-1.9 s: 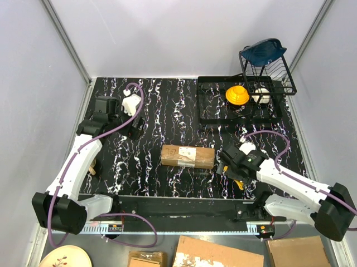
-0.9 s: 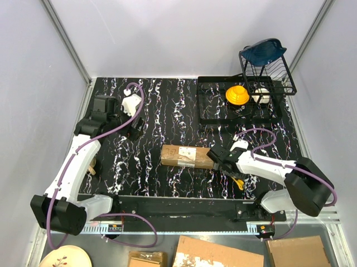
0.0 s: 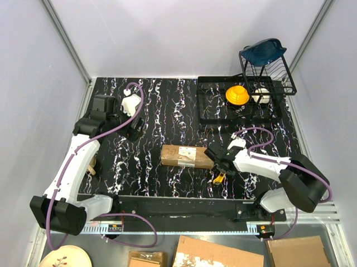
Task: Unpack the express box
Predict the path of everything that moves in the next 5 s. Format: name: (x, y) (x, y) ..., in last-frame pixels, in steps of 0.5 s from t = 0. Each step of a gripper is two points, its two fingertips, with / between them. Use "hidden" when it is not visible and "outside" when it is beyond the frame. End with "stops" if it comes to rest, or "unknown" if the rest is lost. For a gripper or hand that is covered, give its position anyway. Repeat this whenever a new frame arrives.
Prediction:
yellow utility knife: (224, 174) (209, 161) (194, 148) (188, 147) (185, 150) (183, 152) (182, 152) (182, 152) (184, 152) (185, 149) (186, 132)
left gripper: (136, 141)/(143, 131) (135, 142)/(143, 133) (134, 143)/(143, 135) (143, 145)/(152, 136) (154, 146)/(163, 137) (166, 147)/(173, 138) (173, 156)/(181, 145) (178, 155)/(185, 147) (179, 154)/(183, 149) (180, 150)/(181, 146) (181, 134)/(181, 130)
right gripper: (223, 171)/(226, 174) (206, 158)/(210, 159) (190, 145)/(194, 144) (192, 146)/(193, 141) (198, 150)/(196, 142) (205, 154)/(198, 142) (227, 157)/(216, 142) (232, 159)/(222, 143) (233, 159)/(223, 142) (233, 159)/(223, 143) (222, 154)/(212, 140)

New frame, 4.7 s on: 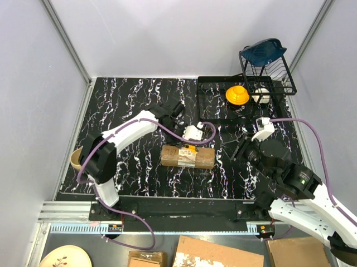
yellow utility knife: (185, 146) (188, 118) (189, 115) (189, 117) (190, 118) (190, 120) (194, 119) (197, 124) (197, 126) (197, 128) (198, 130)
left gripper: (180, 147)/(181, 144) (182, 121)/(181, 117) (183, 120)/(181, 116) (183, 123)/(181, 118) (184, 125)/(182, 121) (182, 139)/(181, 119) (182, 133)/(180, 118) (184, 135)/(183, 121) (184, 136)/(182, 122) (183, 137)/(181, 123) (184, 140)/(183, 126)
right gripper: (232, 160)/(223, 145) (211, 149)/(201, 136) (203, 137)/(192, 123) (200, 130)/(189, 119) (196, 125)/(187, 117) (195, 120)/(191, 115) (196, 120)/(192, 116) (199, 125)/(196, 120) (200, 128)/(196, 123) (199, 130)/(196, 125) (200, 133)/(198, 128)

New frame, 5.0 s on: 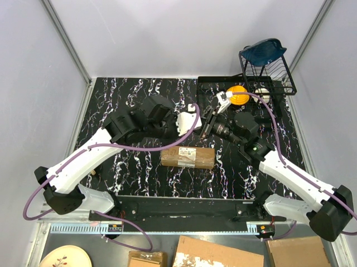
cardboard box with white label: (187, 157) (187, 157) (187, 157) (187, 157) (187, 157) (187, 157) (187, 161) (186, 171) stops
yellow utility knife: (198, 131) (202, 137) (212, 140) (222, 142) (226, 139) (230, 137) (230, 147) (224, 148) (222, 136) (217, 137) (212, 141)
left gripper: (184, 140)/(184, 127) (185, 147)/(186, 135) (179, 153)/(181, 140) (173, 158)/(176, 145) (173, 162)/(177, 147) (173, 165)/(178, 147) (176, 167)/(179, 151) (176, 177)/(168, 165) (177, 167)/(167, 155) (172, 171)/(168, 158) (165, 177)/(169, 162)
right gripper: (200, 133)/(198, 128) (205, 140)/(204, 135) (215, 142)/(213, 137) (224, 144)/(222, 140) (228, 140)/(225, 136) (230, 139)/(228, 135) (231, 149)/(228, 145) (225, 149)/(223, 146) (224, 136)/(221, 134) (220, 137)/(216, 135) (215, 139)/(211, 139)

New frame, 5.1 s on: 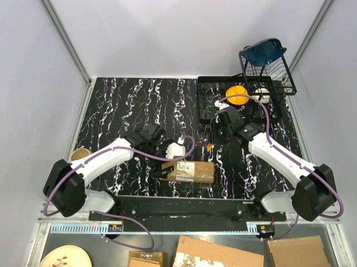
cardboard box with white label: (186, 171) (187, 170) (192, 178) (188, 169) (186, 164) stops
yellow utility knife: (212, 141) (213, 137) (217, 129) (220, 137) (219, 142) (215, 143) (214, 141) (215, 138) (216, 137) (218, 136) (220, 136)
left gripper: (164, 178)/(170, 162) (170, 175)/(173, 159) (169, 174)/(177, 161) (167, 166)/(172, 153) (170, 162)/(167, 150) (157, 161)/(162, 148) (160, 163)/(166, 149) (162, 163)/(168, 149) (165, 168)/(172, 149) (167, 171)/(175, 150) (171, 167)/(179, 149)
right gripper: (214, 140)/(210, 139) (215, 135)/(211, 134) (220, 129)/(216, 126) (223, 136)/(219, 134) (223, 141)/(219, 139) (218, 142)/(214, 140) (218, 140)/(214, 138) (218, 138)/(215, 135) (219, 137)/(216, 134) (221, 136)/(218, 133) (223, 136)/(220, 133)

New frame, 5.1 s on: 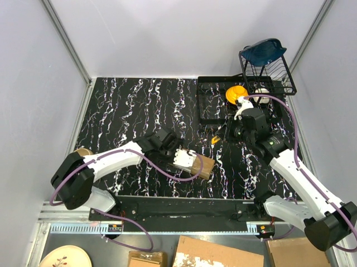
cardboard box with white label: (187, 162) (187, 162) (187, 162) (187, 162) (187, 164) (187, 173) (187, 180) (189, 179) (192, 173) stops
yellow utility knife: (220, 136) (221, 136) (221, 136) (221, 136) (222, 137) (222, 138) (222, 141) (220, 143) (216, 146) (215, 150) (216, 153)
left gripper: (172, 167)/(180, 149) (172, 166)/(180, 149) (173, 167)/(181, 149) (174, 168)/(182, 150) (173, 169)/(181, 152) (170, 173)/(176, 159) (169, 176)/(170, 164) (171, 175)/(165, 163) (174, 163)/(165, 153) (173, 160)/(169, 149) (171, 163)/(172, 149)
right gripper: (223, 136)/(220, 133) (224, 136)/(220, 133) (224, 136)/(221, 133) (224, 137)/(221, 134) (224, 137)/(221, 134) (225, 138)/(221, 135) (224, 140)/(221, 137) (223, 143)/(220, 141) (219, 145)/(216, 143) (218, 149)/(214, 146) (219, 152)/(215, 150)

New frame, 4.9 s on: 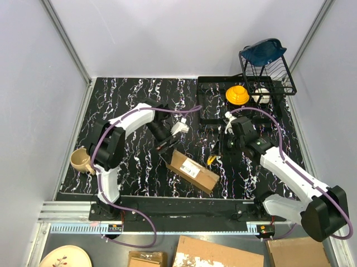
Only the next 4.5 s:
yellow utility knife: (215, 154) (218, 148) (209, 143) (212, 148) (216, 153) (219, 158) (214, 147) (209, 138) (207, 138) (206, 143)
left gripper: (169, 165)/(173, 150) (178, 153)/(169, 145) (175, 155)/(166, 146) (174, 154)/(166, 146) (174, 155)/(167, 147) (173, 155)/(167, 148) (172, 146)/(165, 141) (176, 142)/(169, 137) (174, 137)/(165, 133) (185, 144)/(178, 140)
right gripper: (219, 153)/(215, 151) (221, 148)/(218, 145) (211, 144)/(208, 140) (214, 149)/(211, 146) (218, 153)/(214, 151) (222, 158)/(218, 156) (215, 148)/(212, 146) (209, 140)/(208, 136) (208, 141)/(207, 136) (207, 145)/(205, 140)

